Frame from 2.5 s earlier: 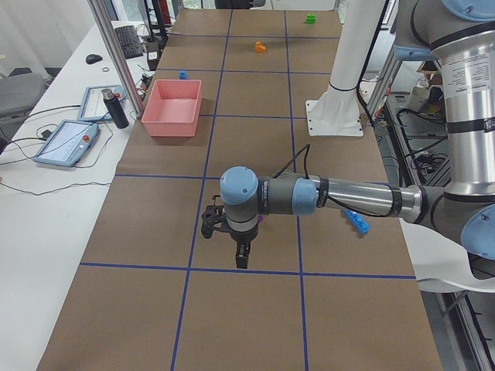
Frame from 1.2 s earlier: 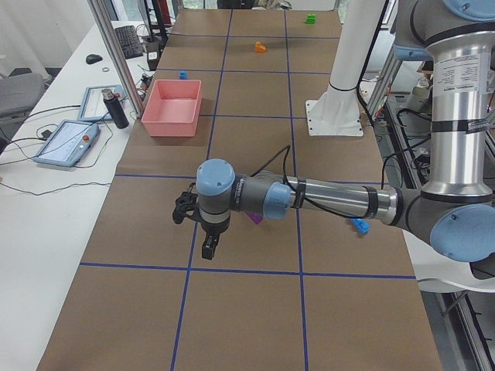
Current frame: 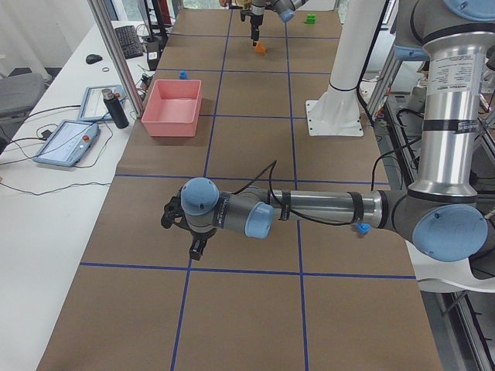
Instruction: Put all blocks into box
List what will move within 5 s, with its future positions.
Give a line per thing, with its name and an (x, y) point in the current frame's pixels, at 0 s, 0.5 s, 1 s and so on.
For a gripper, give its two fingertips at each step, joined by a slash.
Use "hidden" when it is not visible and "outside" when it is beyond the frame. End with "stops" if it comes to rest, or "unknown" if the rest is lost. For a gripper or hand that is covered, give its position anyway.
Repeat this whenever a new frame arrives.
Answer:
orange block: (260, 47) (260, 47) (259, 47) (246, 49) (233, 50) (218, 59) (203, 72) (187, 85) (182, 95) (184, 104) (184, 107)
robot's left gripper: (199, 253)/(210, 227) (199, 252)/(210, 226) (199, 252)/(210, 226) (199, 252)/(210, 226) (199, 251)/(210, 226) (198, 251)/(209, 226) (198, 251)/(209, 225) (197, 249)/(208, 224) (193, 218)/(207, 197) (213, 202)/(227, 185) (236, 214)/(251, 200)
robot's right gripper: (253, 47)/(251, 40) (257, 47)/(255, 41) (256, 51)/(256, 46) (254, 51)/(253, 49) (229, 51)/(229, 49) (194, 60)/(196, 57) (173, 75)/(175, 71) (174, 90)/(176, 86) (174, 92)/(178, 83) (180, 77)/(183, 67) (193, 58)/(196, 49)

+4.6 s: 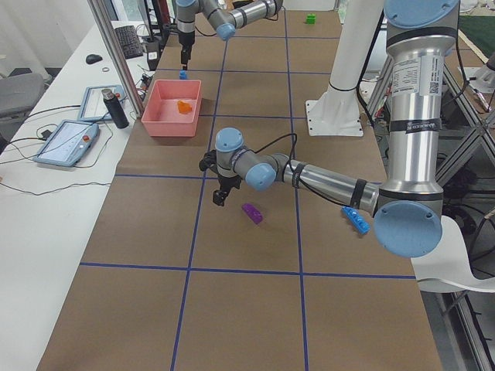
purple block: (252, 213) (252, 213) (250, 209) (248, 204) (246, 199) (218, 161) (197, 134) (184, 121) (171, 108) (172, 109) (176, 113)
robot's left gripper: (220, 204)/(234, 189) (241, 218)/(255, 204) (248, 223)/(262, 210) (252, 218)/(258, 213) (247, 205)/(251, 198) (222, 164)/(223, 158) (191, 124)/(191, 118) (168, 107)/(167, 102) (173, 109)/(173, 104) (180, 110)/(180, 97) (176, 110)/(178, 95)
robot's right gripper: (184, 71)/(187, 61) (197, 53)/(199, 45) (203, 48)/(204, 39) (203, 48)/(205, 40) (204, 50)/(205, 41) (205, 51)/(206, 41) (200, 53)/(200, 44) (195, 54)/(195, 45) (201, 48)/(201, 41) (191, 54)/(192, 46) (181, 68)/(183, 60)

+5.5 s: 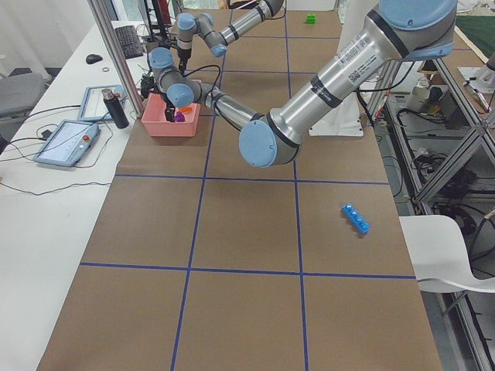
small blue block: (183, 75) (183, 75) (183, 75) hidden hidden hidden (181, 101) stops
robot's left gripper: (173, 122)/(176, 105) (173, 123)/(176, 106) (173, 124)/(176, 107) (173, 124)/(177, 107) (173, 125)/(177, 108) (186, 133)/(190, 116) (234, 155)/(239, 137) (286, 176)/(292, 159) (318, 198)/(327, 184) (338, 207)/(350, 194) (347, 212)/(360, 200)
robot's right gripper: (180, 78)/(183, 69) (182, 80)/(184, 74) (177, 74)/(178, 71) (159, 60)/(162, 57) (165, 82)/(169, 79) (166, 82)/(172, 73) (169, 73)/(175, 64) (172, 72)/(178, 63) (175, 72)/(181, 64) (178, 76)/(183, 67) (178, 76)/(183, 68)

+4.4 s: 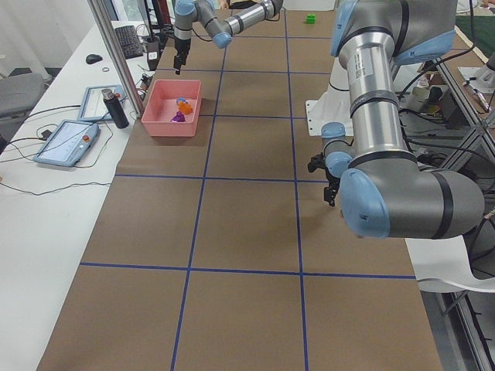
long blue block: hidden hidden (355, 218) (348, 212) (340, 205) (322, 186) (285, 145) (244, 118) (197, 109) (162, 102) hidden
robot's left gripper: (334, 206)/(345, 193) (346, 210)/(359, 198) (346, 219)/(360, 207) (347, 221)/(359, 211) (345, 215)/(349, 211) (318, 185)/(322, 180) (283, 141)/(285, 135) (239, 114)/(240, 108) (185, 100)/(186, 94) (157, 108)/(157, 103) (160, 109)/(162, 98)
robot's right gripper: (177, 75)/(183, 66) (178, 76)/(183, 67) (179, 77)/(184, 68) (179, 77)/(184, 69) (178, 77)/(184, 68) (178, 76)/(183, 67) (178, 76)/(183, 67) (179, 74)/(184, 65) (179, 73)/(183, 64) (180, 71)/(183, 62) (181, 60)/(185, 52)

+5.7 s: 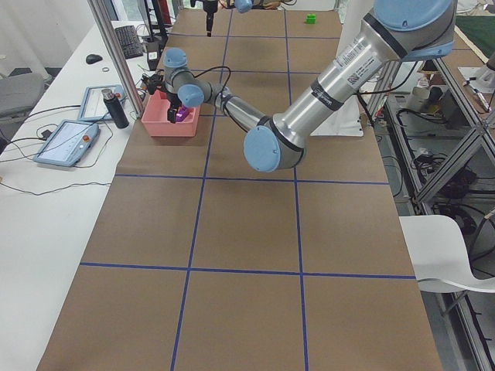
green block: (310, 19) (310, 19) (310, 19) (310, 19) (310, 19) (310, 19) (310, 19) (301, 19) (279, 20) (256, 23) (232, 27)
robot's left gripper: (173, 123)/(179, 108) (170, 165)/(182, 147) (169, 208)/(185, 190) (174, 221)/(190, 203) (177, 222)/(193, 204) (177, 218)/(194, 200) (178, 213)/(195, 196) (181, 208)/(196, 189) (191, 233)/(203, 211) (197, 261)/(207, 236) (200, 275)/(209, 248)
robot's right gripper: (208, 37)/(209, 29) (240, 20)/(238, 11) (263, 12)/(260, 3) (286, 16)/(282, 9) (304, 20)/(302, 14) (311, 22)/(308, 15) (309, 22)/(307, 19) (297, 22)/(296, 20) (272, 20)/(271, 18) (248, 14)/(248, 11) (225, 26)/(225, 24)

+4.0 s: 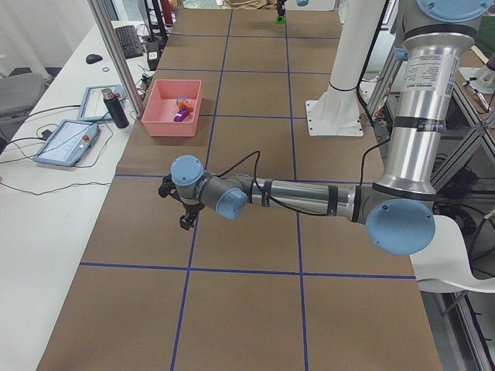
green block: (281, 19) (257, 23) (234, 26) (215, 39) (200, 61) (185, 82) (175, 94) (171, 97) stops
robot's left gripper: (191, 231)/(204, 210) (196, 259)/(207, 234) (200, 276)/(210, 248) (199, 271)/(208, 243) (198, 268)/(208, 241) (198, 268)/(208, 241) (198, 268)/(208, 241) (198, 269)/(209, 242) (198, 270)/(209, 243) (208, 274)/(216, 246) (216, 276)/(223, 248)
robot's right gripper: (274, 20)/(273, 18) (250, 14)/(250, 11) (227, 25)/(227, 22) (201, 45)/(202, 42) (181, 63)/(182, 60) (173, 82)/(175, 79) (171, 86)/(176, 77) (169, 80)/(174, 71) (175, 54)/(178, 46) (201, 36)/(202, 28) (217, 27)/(216, 19)

